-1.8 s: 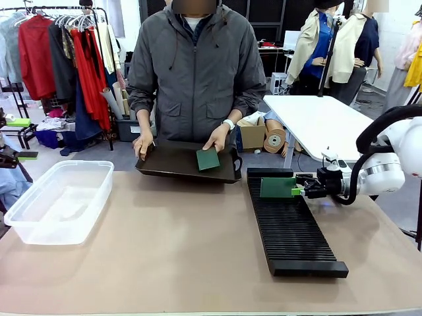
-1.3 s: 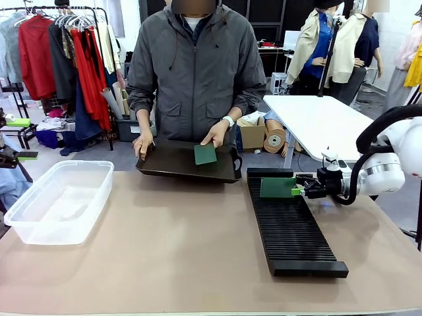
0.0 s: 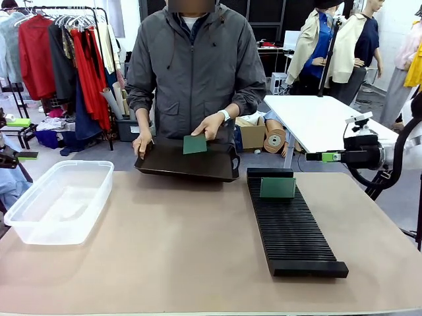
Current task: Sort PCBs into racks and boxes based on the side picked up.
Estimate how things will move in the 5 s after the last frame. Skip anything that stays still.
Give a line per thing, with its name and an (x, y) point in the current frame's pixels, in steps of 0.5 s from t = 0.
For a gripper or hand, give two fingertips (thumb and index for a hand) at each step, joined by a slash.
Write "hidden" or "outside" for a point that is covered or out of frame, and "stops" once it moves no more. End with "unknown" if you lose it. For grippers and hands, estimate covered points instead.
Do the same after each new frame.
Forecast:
green circuit board: (194, 144) (190, 143) (184, 142) (178, 142) (173, 141) (175, 142) (177, 143) (175, 145) (175, 147) stops
black tray: (187, 159) (186, 159) (183, 159) (181, 158) (178, 158) (179, 158) (179, 159) (179, 160) (181, 161) stops
hand on the left: (142, 154)/(136, 156) (140, 155)/(134, 157) (137, 155)/(132, 157) (135, 155)/(130, 157) (133, 155)/(127, 157) (133, 156)/(128, 158) (134, 156)/(128, 158) (133, 157)/(128, 159) (134, 157)/(129, 159) (138, 156)/(132, 158) (139, 156)/(133, 158)
hand on the right: (192, 135)/(200, 138) (187, 133)/(196, 136) (182, 131)/(191, 135) (176, 129)/(186, 133) (171, 126)/(181, 132) (173, 128)/(183, 133) (175, 129)/(185, 133) (173, 130)/(183, 135) (174, 132)/(185, 136) stops
robot's left gripper: (29, 126)/(37, 154) (29, 126)/(37, 154) (29, 126)/(37, 154) (29, 126)/(37, 154) (29, 126)/(37, 154) (50, 124)/(56, 152) (86, 126)/(90, 152) (115, 127)/(119, 148) (145, 129)/(146, 148) (163, 136)/(162, 152) (174, 136)/(172, 151)
robot's right gripper: (307, 157)/(322, 157) (308, 163)/(326, 150) (315, 162)/(332, 139) (315, 162)/(330, 135) stops

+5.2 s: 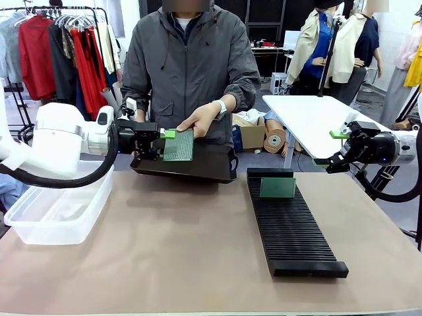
green circuit board: (179, 145) (180, 145) (181, 143) (181, 141) (181, 141) (181, 142) (181, 143) (181, 143) (181, 143) (180, 143) (165, 144)
hand on the right: (177, 130)/(187, 134) (178, 129)/(188, 134) (180, 128)/(190, 132) (181, 124)/(191, 129) (182, 123)/(192, 128) (183, 121)/(192, 128) (200, 129)/(208, 137) (240, 151)/(245, 159) (243, 157)/(236, 162) (240, 155)/(233, 158) (239, 155)/(233, 158)
robot's left gripper: (174, 136)/(173, 151) (180, 142)/(180, 152) (180, 142)/(180, 144) (180, 143)/(180, 143) (180, 144)/(180, 144) (180, 144)/(180, 144) (180, 144)/(180, 144) (180, 144)/(180, 144) (180, 144)/(180, 144) (180, 144)/(180, 144) (169, 141)/(169, 141)

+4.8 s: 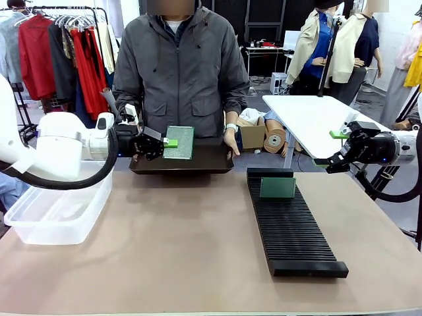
green circuit board: (179, 143) (145, 146) (111, 150) (82, 156) (72, 172) (77, 185) (79, 194) (79, 200) (78, 208) (77, 213) (77, 213)
black tray: (181, 156) (183, 157) (184, 157) (185, 158) (189, 157) (191, 157) stops
hand on the left: (135, 157)/(131, 159) (136, 156)/(131, 159) (138, 156)/(132, 159) (139, 156)/(133, 158) (144, 153)/(138, 156) (146, 153)/(140, 155) stops
hand on the right: (239, 155)/(232, 157) (240, 155)/(233, 158) (241, 156)/(234, 158) (243, 156)/(236, 159) (248, 157)/(240, 159) (250, 158)/(242, 160) stops
robot's left gripper: (177, 144)/(177, 144) (152, 142)/(152, 143) (113, 149)/(113, 150) (76, 157)/(75, 157) (72, 172)/(71, 172) (77, 185)/(76, 185) (78, 195)/(77, 195) (79, 196)/(77, 197) (83, 190)/(71, 195) (76, 175)/(55, 182) (75, 173)/(53, 179)

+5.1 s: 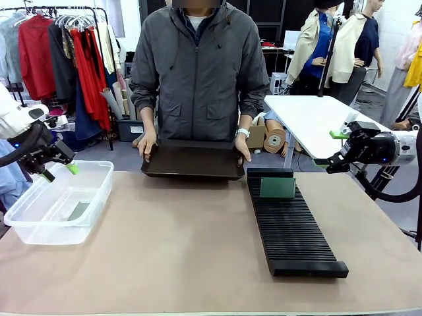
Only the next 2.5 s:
robot's left gripper: (75, 173)/(53, 180) (75, 174)/(54, 181) (83, 151)/(70, 168) (74, 130)/(77, 156) (66, 122)/(73, 151) (66, 130)/(71, 158)

